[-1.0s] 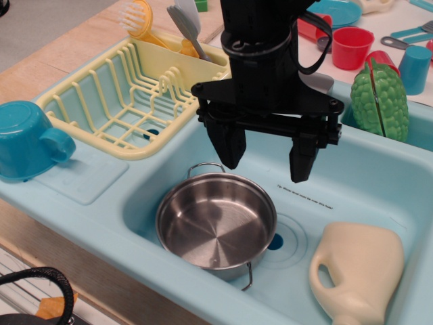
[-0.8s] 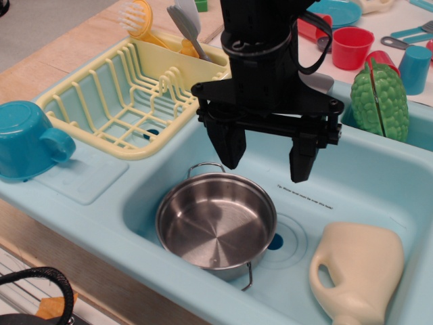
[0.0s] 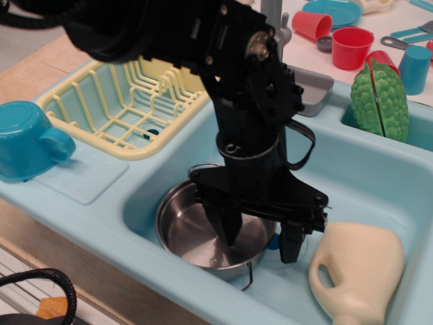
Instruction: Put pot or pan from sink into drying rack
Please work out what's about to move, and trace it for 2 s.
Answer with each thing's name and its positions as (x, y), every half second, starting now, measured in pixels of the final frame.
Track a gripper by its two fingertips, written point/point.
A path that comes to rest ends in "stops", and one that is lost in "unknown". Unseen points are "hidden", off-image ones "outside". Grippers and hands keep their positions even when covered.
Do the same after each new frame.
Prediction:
stainless steel pot: (216, 225) (214, 219) (241, 188) (203, 147) (166, 106)
black robot gripper: (230, 244)/(289, 261) (251, 248)/(278, 259) (281, 210)/(299, 218) (245, 167)/(261, 175) (208, 124)/(224, 132)

